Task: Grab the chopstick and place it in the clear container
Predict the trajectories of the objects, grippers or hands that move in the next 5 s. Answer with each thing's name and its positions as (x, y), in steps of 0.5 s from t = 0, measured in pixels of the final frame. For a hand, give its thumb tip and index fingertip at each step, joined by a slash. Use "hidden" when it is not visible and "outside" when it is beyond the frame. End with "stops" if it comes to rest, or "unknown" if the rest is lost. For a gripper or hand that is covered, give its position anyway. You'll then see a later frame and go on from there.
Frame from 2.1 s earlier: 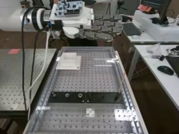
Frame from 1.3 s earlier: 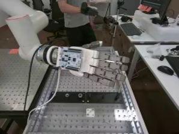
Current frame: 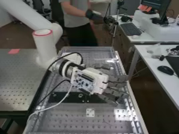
five-fingered robot hand: (112, 68)/(127, 77) (115, 71)/(129, 79) (117, 72)/(129, 79) (120, 73)/(130, 79) (122, 75)/(130, 79) (122, 76)/(130, 80) (122, 77)/(129, 80) (120, 79)/(125, 80) (120, 79)/(123, 79) (122, 74)/(125, 75) (124, 68)/(127, 70)
human hand in black glove on the left: (100, 14)/(103, 19) (102, 16)/(105, 19) (103, 16)/(105, 20) (104, 16)/(106, 20) (104, 17)/(106, 20) (104, 17)/(106, 20) (104, 17)/(106, 20) (104, 17)/(106, 20) (105, 17)/(106, 19) (105, 14)/(107, 16) (106, 10)/(107, 13)
bare human hand on the right: (92, 23)/(92, 25) (93, 25)/(93, 28) (93, 25)/(93, 28) stops

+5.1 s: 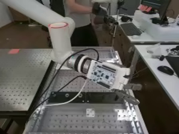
wooden chopstick: hidden hidden (110, 36) (104, 32) (102, 43) (102, 51) (102, 57) (102, 60) (102, 61) stops
five-fingered robot hand: (124, 67)/(128, 69) (125, 46)/(129, 43) (113, 17)/(116, 16) (106, 16)/(110, 16) (106, 32)/(110, 32) (107, 43)/(112, 44) (108, 49)/(113, 51) (108, 53)/(113, 54) (108, 54)/(113, 54) (107, 54)/(114, 52) (106, 44)/(120, 41)
human hand in black glove on the left: (106, 10)/(107, 13) (106, 4)/(107, 7) outside outside (99, 6)/(100, 9) (98, 8)/(99, 11) (97, 11)/(99, 14) (97, 13)/(98, 16) (97, 13)/(99, 15) (97, 12)/(100, 14) (99, 4)/(102, 5)

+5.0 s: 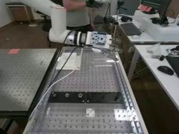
five-fingered robot hand: (106, 44)/(120, 41) (102, 22)/(123, 20) (104, 17)/(126, 16) (109, 14)/(132, 12) (112, 12)/(136, 9) (113, 11)/(137, 8) (113, 10)/(137, 7) (112, 9)/(136, 5) (111, 8)/(135, 4) (110, 8)/(133, 4) (108, 8)/(133, 4)
human hand in black glove on the left: (99, 4)/(102, 5) (96, 1)/(100, 0) outside outside outside outside outside outside outside outside outside
bare human hand on the right: (93, 27)/(94, 31) outside outside outside (126, 27)/(130, 30) (126, 27)/(131, 30) (126, 27)/(131, 29) (126, 26)/(131, 28) (126, 26)/(131, 28) (126, 26)/(131, 28) (123, 25)/(128, 27)

